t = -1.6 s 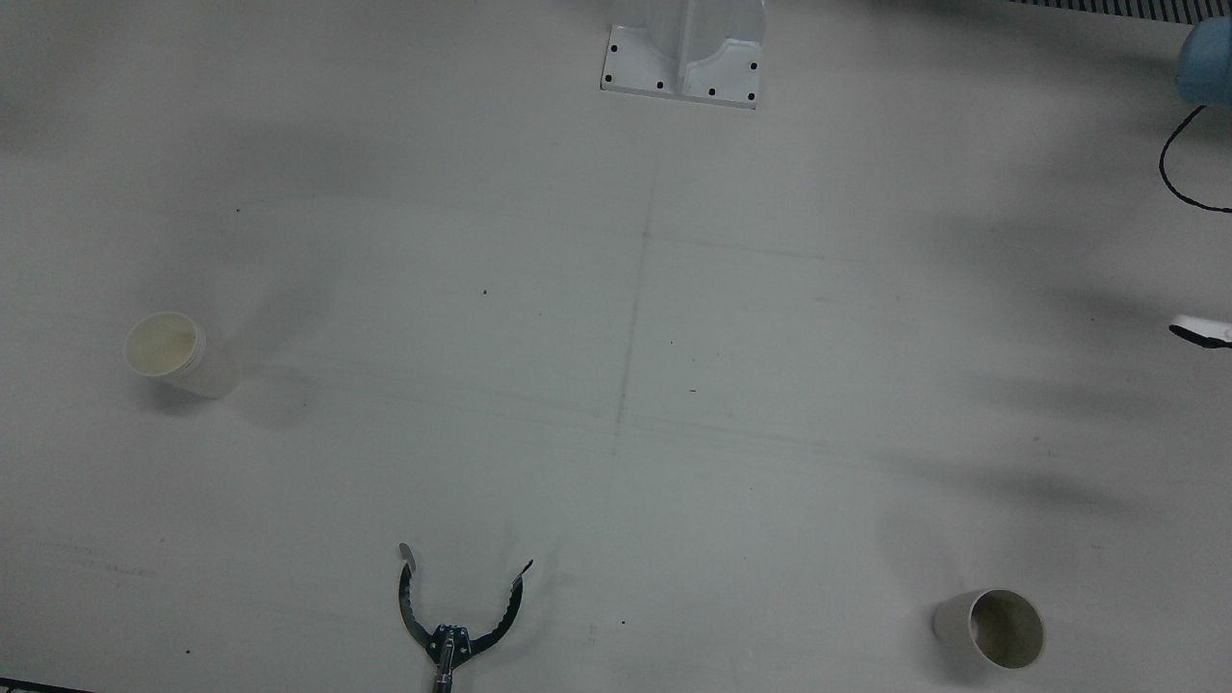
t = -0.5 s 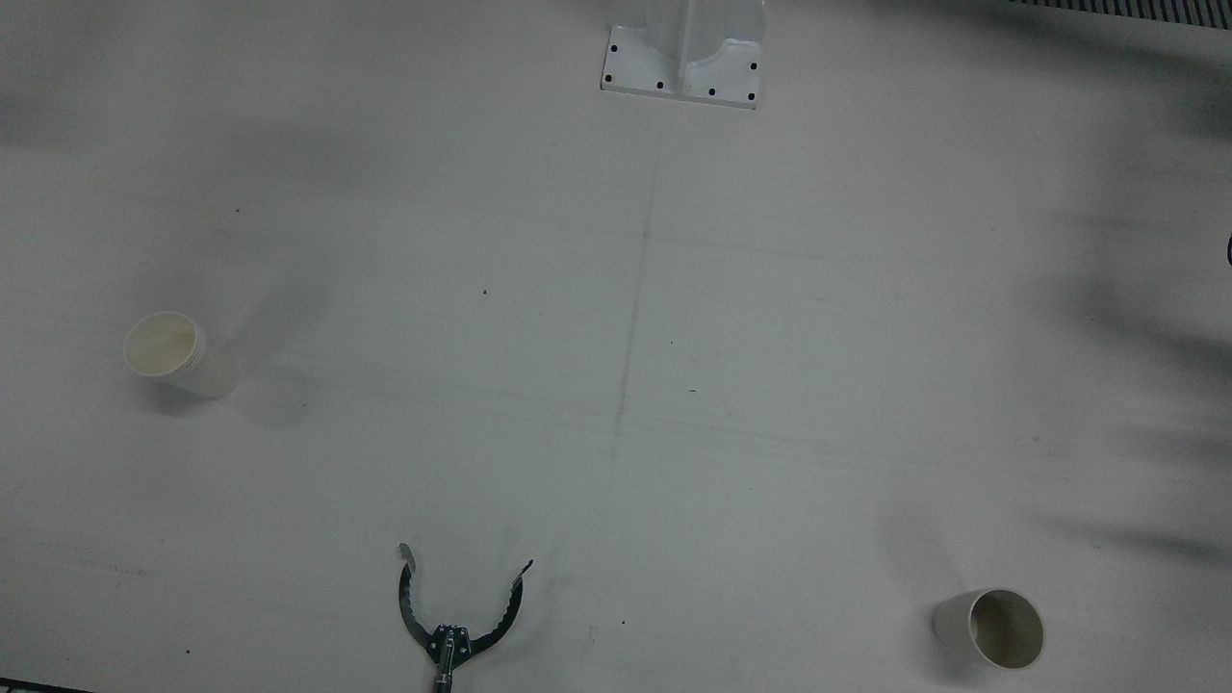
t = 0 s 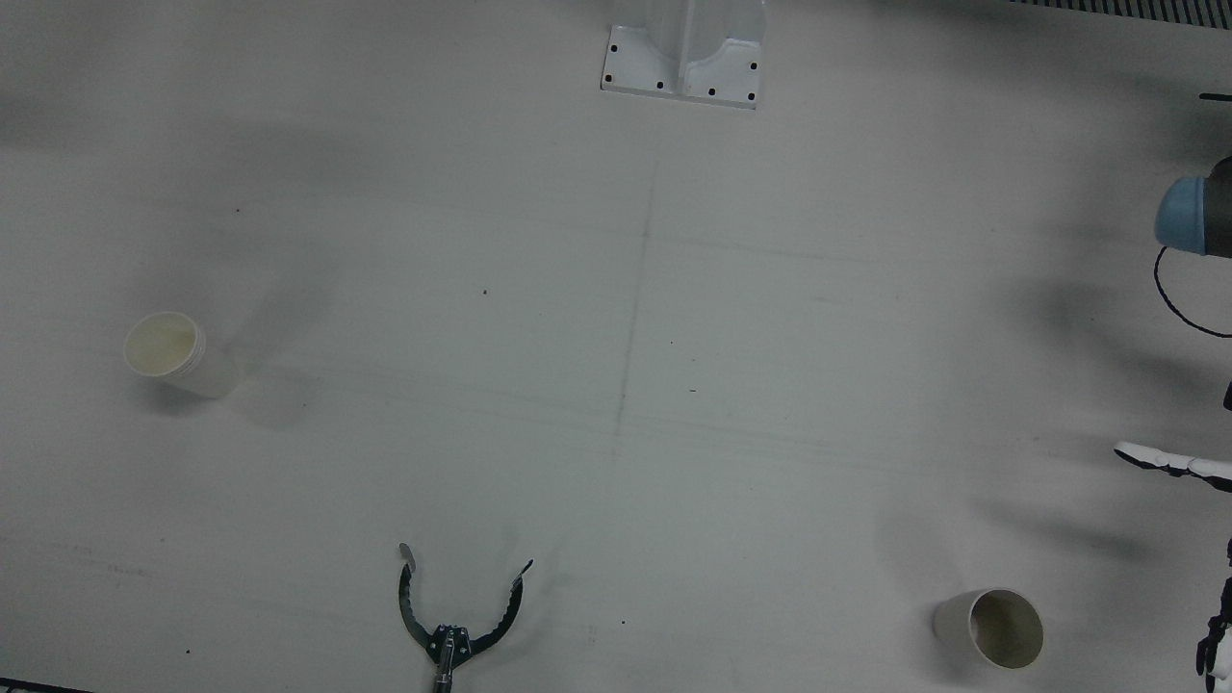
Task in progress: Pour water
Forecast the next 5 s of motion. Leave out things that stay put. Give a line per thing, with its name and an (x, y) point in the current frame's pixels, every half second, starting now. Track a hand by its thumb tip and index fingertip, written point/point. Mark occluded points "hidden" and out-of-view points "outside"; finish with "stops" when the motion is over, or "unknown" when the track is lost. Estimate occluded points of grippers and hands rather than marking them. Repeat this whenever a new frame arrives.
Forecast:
right robot hand: (1116, 449)/(1213, 691) (1089, 478)/(1184, 691) (1062, 508)/(1154, 691) (1035, 538)/(1125, 691) (1000, 545)/(1080, 691) (967, 550)/(1037, 691) (954, 544)/(1010, 691) (941, 539)/(984, 691) (952, 548)/(1009, 691) (959, 556)/(1027, 691) (951, 557)/(1007, 691)

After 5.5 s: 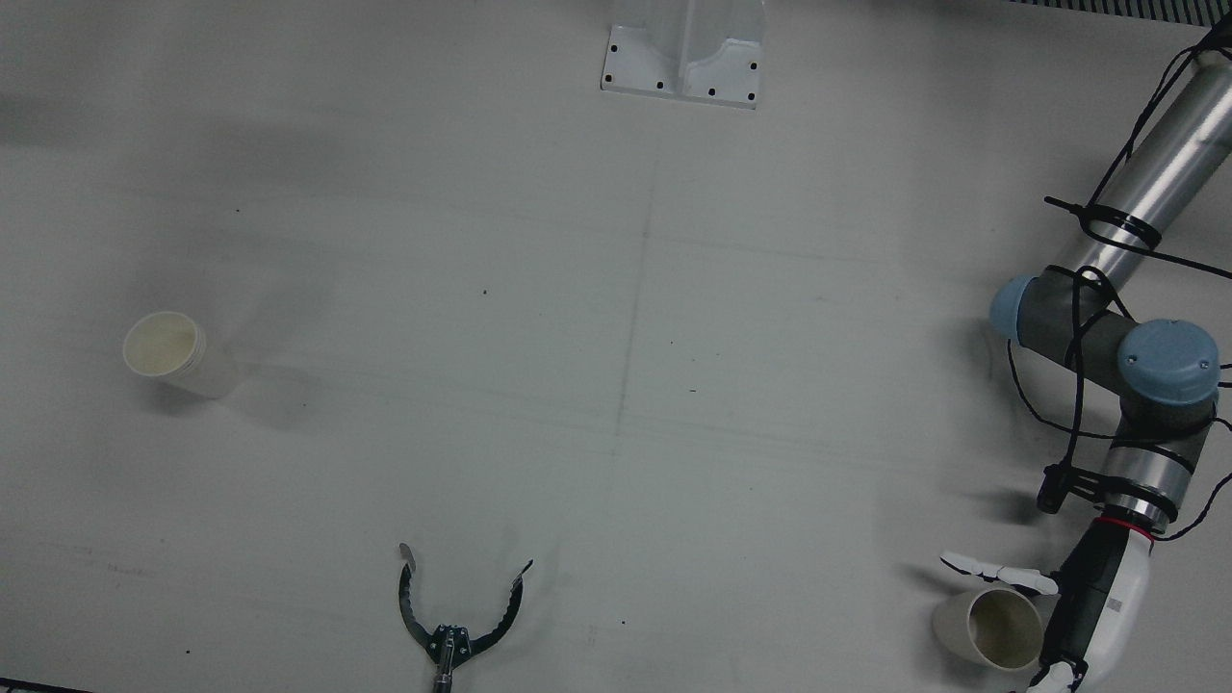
grey paper cup: (988, 628) (989, 621) (990, 614) (995, 610) (1015, 617) (1000, 591) (1010, 594) (1024, 601) (1038, 608) stops
left robot hand: outside outside outside outside outside outside outside outside (160, 293)/(25, 420) (195, 301)/(71, 422) (220, 308)/(107, 421)
right robot hand: (943, 558)/(988, 691) (944, 553)/(974, 674) (945, 547)/(961, 654) (948, 544)/(954, 641) (962, 549)/(968, 651) (949, 522)/(949, 623) (958, 521)/(957, 624) (970, 526)/(971, 631) (982, 529)/(984, 637) stops

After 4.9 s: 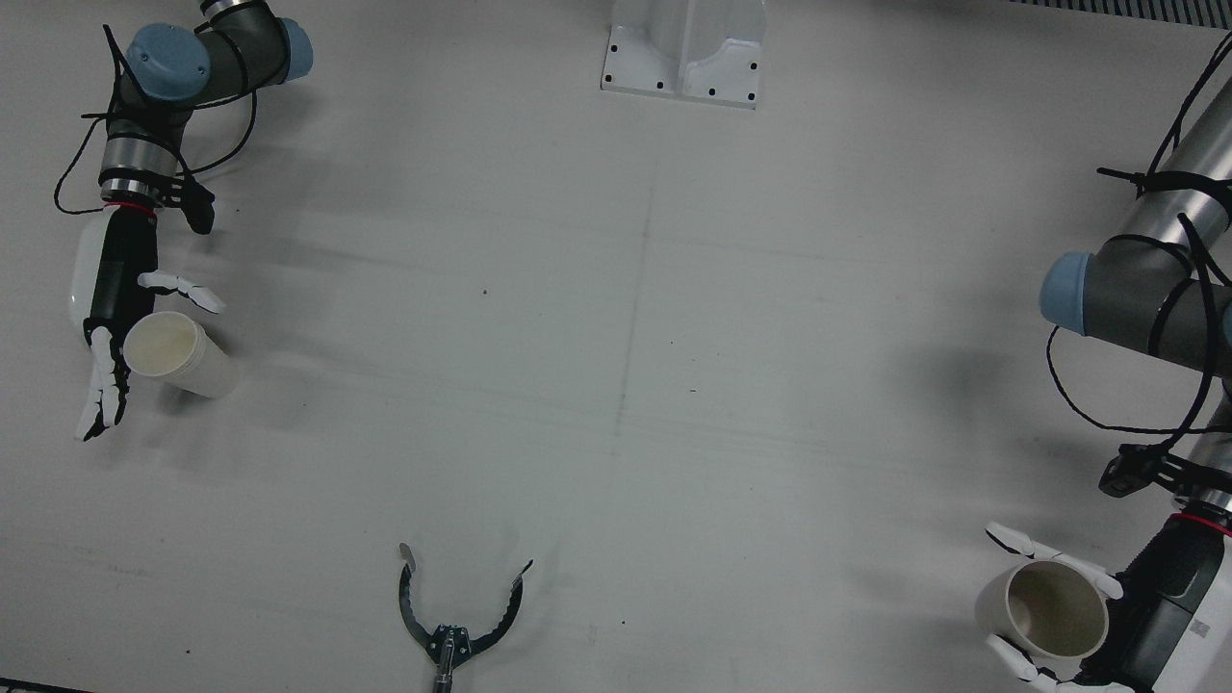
left robot hand: (221, 308)/(108, 423) (213, 307)/(104, 411) (205, 306)/(101, 398) (204, 310)/(91, 401) (204, 313)/(81, 405) (204, 317)/(71, 409) (201, 317)/(71, 409) (198, 316)/(72, 409) (200, 319)/(79, 410) (213, 329)/(98, 416) (223, 335)/(127, 413)

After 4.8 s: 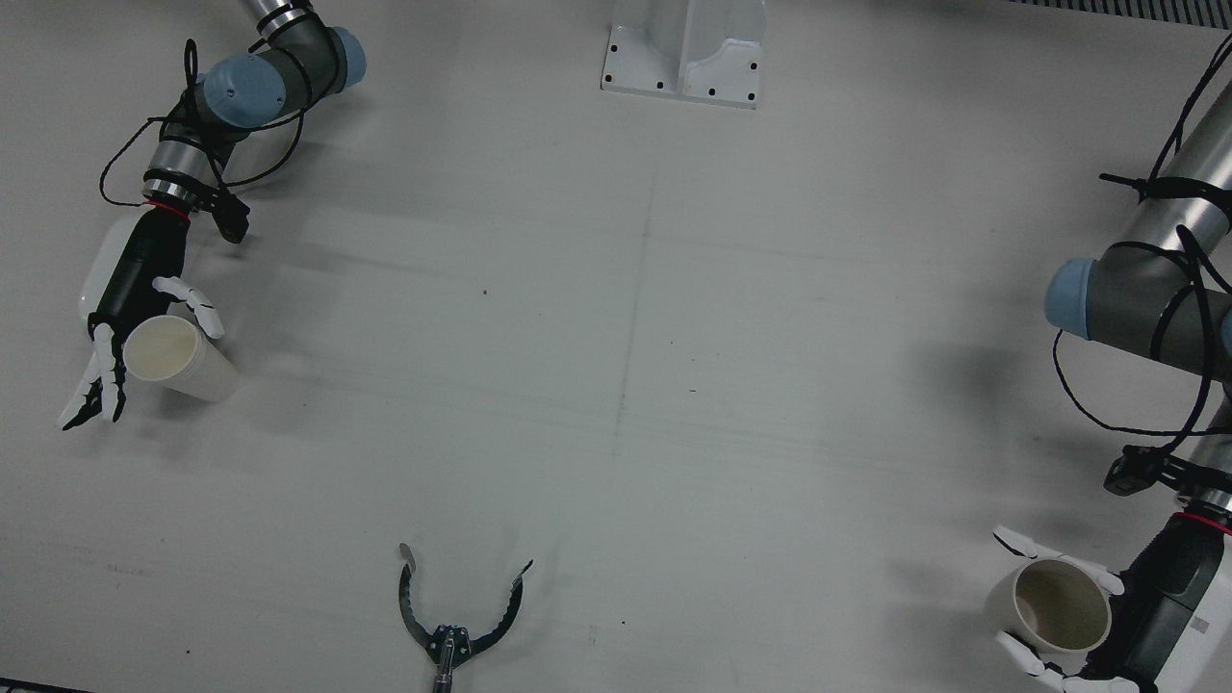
white paper cup: (179, 358) (187, 354) (196, 351) (183, 345) (168, 340) (151, 333) (127, 311) (102, 290) (126, 267) (258, 239) (331, 183)
grey paper cup: (1047, 606) (1048, 606) (1049, 606) (970, 576) (881, 542) (793, 504) (705, 433) (617, 361) (543, 293) (500, 234) (497, 232)
left robot hand: (219, 335)/(108, 420) (228, 336)/(152, 405) (236, 337)/(196, 390) (225, 336)/(187, 388) (212, 334)/(171, 388) (198, 331)/(156, 385) (183, 307)/(137, 367) (167, 284)/(119, 349) (198, 259)/(148, 327) (333, 230)/(285, 293) (402, 181)/(362, 235)
right robot hand: (995, 529)/(999, 635) (996, 530)/(1001, 635) (997, 531)/(1003, 635) (927, 502)/(921, 603) (850, 470)/(830, 567) (774, 434)/(739, 527) (703, 368)/(653, 449) (632, 301)/(566, 371) (574, 244)/(493, 298) (544, 204)/(452, 236) (541, 203)/(449, 235)

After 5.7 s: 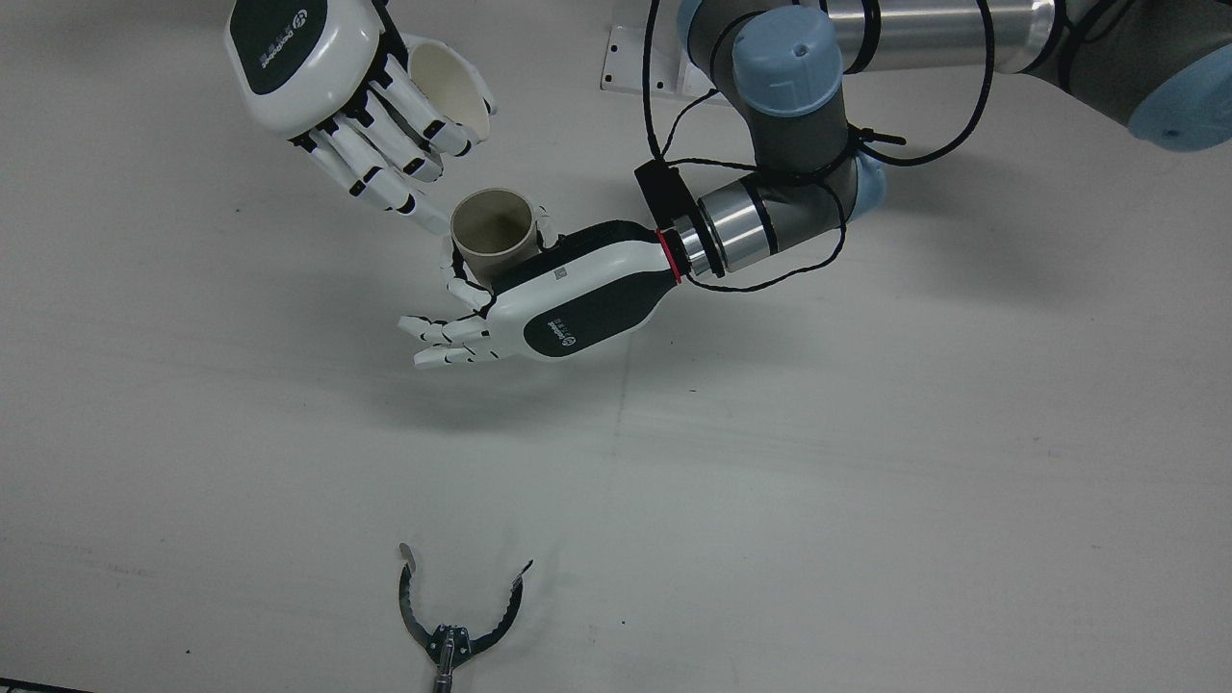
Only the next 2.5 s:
white paper cup: (427, 100) (357, 106) (286, 112) (216, 117) (142, 178) (67, 241)
grey paper cup: (497, 237) (521, 275) (545, 313) (569, 351) (761, 444) (959, 539)
left robot hand: (491, 110)/(464, 148) (429, 116)/(387, 163) (368, 122)/(310, 179) (306, 129)/(233, 194) (223, 186)/(146, 253) (140, 245)/(59, 313)
right robot hand: (541, 208)/(449, 241) (564, 242)/(471, 281) (588, 277)/(493, 322) (611, 311)/(515, 363) (764, 390)/(707, 462) (920, 470)/(903, 564)

